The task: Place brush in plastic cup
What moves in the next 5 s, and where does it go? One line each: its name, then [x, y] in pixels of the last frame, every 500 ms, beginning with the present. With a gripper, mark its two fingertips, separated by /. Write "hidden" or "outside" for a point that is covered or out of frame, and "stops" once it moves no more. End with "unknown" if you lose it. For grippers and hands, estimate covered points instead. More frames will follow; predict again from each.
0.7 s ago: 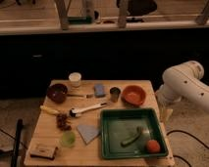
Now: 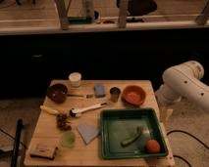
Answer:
robot's right gripper: [163, 121]/[157, 97] [163, 121]/[157, 97] [161, 121]/[155, 97] [152, 121]/[146, 97] [144, 122]/[138, 98] [135, 122]/[129, 98] [129, 122]/[122, 98] [120, 120]/[114, 97] [116, 117]/[109, 95] [113, 114]/[106, 94] [112, 114]/[105, 94]

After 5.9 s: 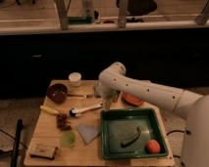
white dish brush with black bristles: [88, 109] [88, 109] [88, 109] [88, 109] [88, 109] [87, 107] [86, 106] [86, 104] [87, 104] [88, 104] [89, 103]
robot's right gripper: [105, 110]/[97, 91] [95, 109]/[85, 92] [93, 113]/[84, 96] [92, 116]/[85, 99] [92, 117]/[85, 101] [90, 113]/[86, 107] [89, 108]/[88, 107] [87, 106]/[86, 105] [91, 104]/[90, 103] [93, 103]/[92, 102] [95, 101]/[94, 100]

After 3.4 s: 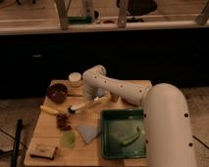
white dish brush with black bristles: [86, 104] [87, 104] [88, 104] [89, 103] [90, 103] [92, 103] [93, 103] [94, 102] [95, 102] [96, 102] [98, 101]
robot's right gripper: [87, 106]/[86, 105] [91, 105]/[90, 104] [93, 103]/[92, 102] [94, 102]/[94, 100] [96, 100]/[95, 99] [98, 99]/[97, 98] [98, 100]/[98, 99] [98, 102]/[97, 101] [98, 102]/[97, 101] [99, 102]/[98, 101] [100, 102]/[99, 101]

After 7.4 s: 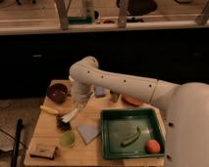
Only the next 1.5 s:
white dish brush with black bristles: [77, 109] [69, 120] [63, 131] [62, 137]
robot's right gripper: [79, 111]/[77, 110] [72, 120]/[70, 119] [67, 127]/[65, 126] [64, 134]/[63, 134]

